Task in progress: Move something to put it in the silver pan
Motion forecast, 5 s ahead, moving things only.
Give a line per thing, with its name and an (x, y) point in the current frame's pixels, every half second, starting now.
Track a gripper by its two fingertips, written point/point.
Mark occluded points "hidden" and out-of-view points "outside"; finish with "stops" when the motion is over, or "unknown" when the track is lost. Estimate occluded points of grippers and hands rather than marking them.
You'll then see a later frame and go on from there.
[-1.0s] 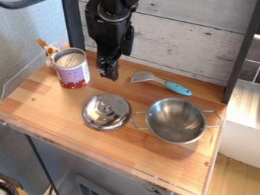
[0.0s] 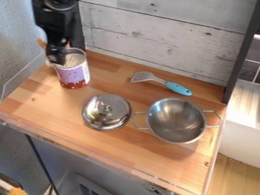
white and brown plush toy: (56, 55) (56, 55) (56, 55) (58, 54) (60, 53) (63, 42) (67, 24) (82, 14) (141, 37) (173, 81) (172, 114)
black robot gripper: (50, 61)/(61, 64) (39, 45)/(45, 45) (40, 52)/(45, 47) (44, 58)/(49, 52) (45, 57)/(49, 53) (45, 44)/(49, 41) (46, 24)/(51, 21) (57, 12)/(63, 10) (111, 37)/(120, 33) (145, 79)/(156, 74) (143, 109)/(156, 103)

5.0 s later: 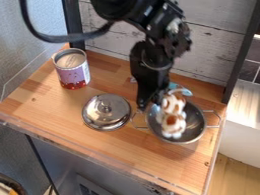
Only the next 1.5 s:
white and brown plush toy: (172, 114) (174, 118) (167, 118) (167, 119)
black robot gripper: (143, 109)/(156, 103) (148, 113)/(160, 109) (144, 100)/(155, 101) (140, 73)/(151, 78)

